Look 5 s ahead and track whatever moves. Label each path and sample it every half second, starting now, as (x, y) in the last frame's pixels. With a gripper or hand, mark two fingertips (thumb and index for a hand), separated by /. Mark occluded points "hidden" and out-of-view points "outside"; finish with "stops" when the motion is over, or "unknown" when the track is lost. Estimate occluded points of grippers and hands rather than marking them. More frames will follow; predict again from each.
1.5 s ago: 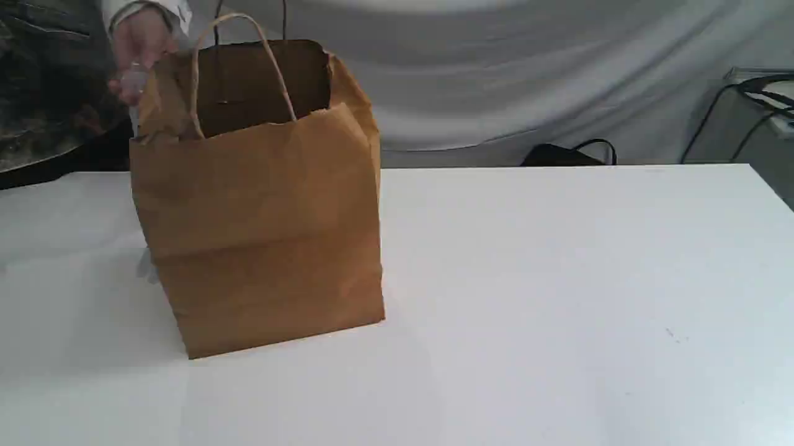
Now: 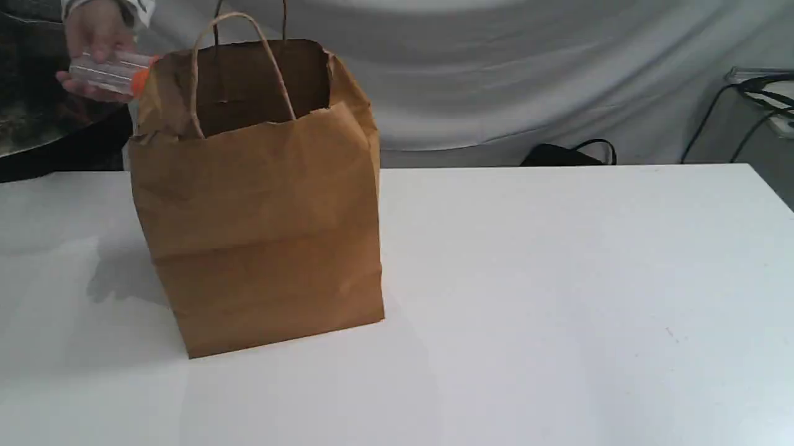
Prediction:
brown paper bag: (258, 201) (258, 201) (258, 201) (258, 201) (258, 201) (258, 201) (258, 201) (251, 202) (279, 199) (269, 202) (272, 203)
clear bottle with orange cap: (114, 73) (112, 66) (110, 60) (122, 58) (124, 52) (119, 62) (119, 59) (146, 47) (145, 48) (152, 47) (154, 46)
left gripper: outside outside outside outside (149, 32)/(107, 37) (184, 22)/(112, 36) (217, 72)/(161, 89) (202, 84)/(181, 94) (190, 99)/(179, 99) stops
right gripper: outside outside outside outside outside outside outside outside outside (416, 67)/(442, 20) (229, 75)/(256, 20)
person's hand: (101, 57)/(60, 77) (92, 47)/(57, 60) (84, 37)/(55, 44) (105, 39)/(65, 50) (107, 35)/(64, 48) (102, 40)/(60, 59) outside outside outside outside outside

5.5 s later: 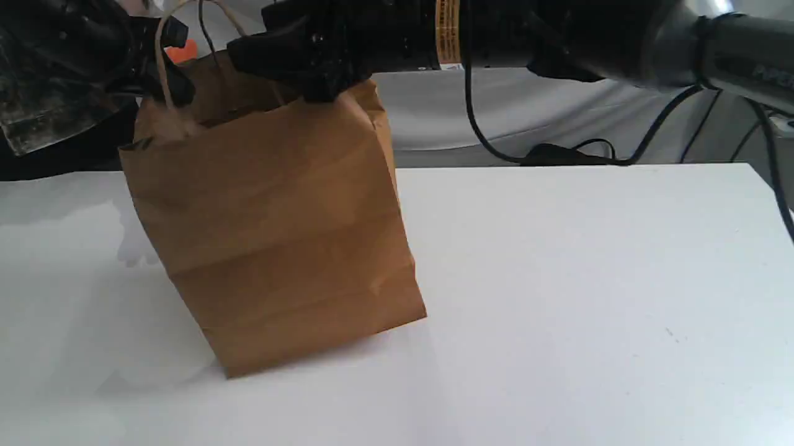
brown paper bag: (273, 203) (253, 204) (315, 161) (320, 158) (302, 159) (237, 181) (243, 196) (233, 198) stops
left gripper: (192, 102)/(181, 103) (165, 92)/(153, 94) (155, 134)/(149, 141) (158, 149)/(151, 159) (150, 135)/(141, 143) (128, 79)/(115, 81) (144, 73)/(127, 75) (154, 40)/(114, 43) outside outside outside
right gripper: (228, 52)/(262, 15) (243, 84)/(253, 79) outside outside outside (244, 34)/(247, 25) (275, 90)/(281, 82) (275, 29)/(282, 24) (359, 6)/(364, 1) (567, 24)/(570, 5) outside

